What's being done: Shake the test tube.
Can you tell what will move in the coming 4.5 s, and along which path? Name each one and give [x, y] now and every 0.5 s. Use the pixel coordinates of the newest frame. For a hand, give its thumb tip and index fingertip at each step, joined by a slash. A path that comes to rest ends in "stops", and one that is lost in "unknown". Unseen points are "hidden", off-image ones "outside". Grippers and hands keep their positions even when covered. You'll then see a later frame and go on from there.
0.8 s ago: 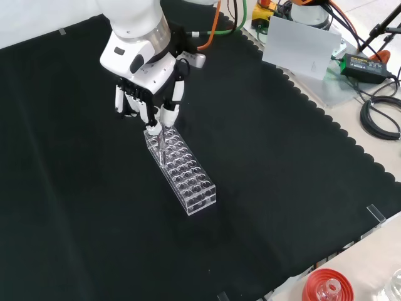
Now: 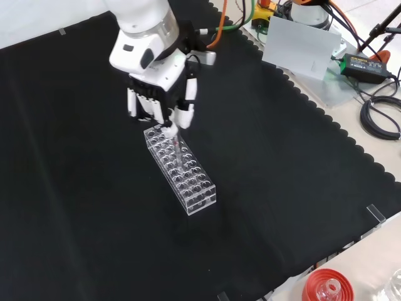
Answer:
clear glass test tube: [176, 143] [168, 134] [153, 119] [126, 95] [140, 110] [178, 138] [164, 127] [148, 114] [168, 129] [165, 129]
white five-fingered robot hand: [181, 124]/[172, 132] [173, 117]/[164, 125] [159, 104]/[149, 112] [133, 81]/[121, 88] [145, 93]/[134, 100] [182, 115]/[171, 123] [169, 111]/[160, 119] [154, 101]/[144, 108] [173, 110]/[161, 119] [170, 112]/[159, 120]

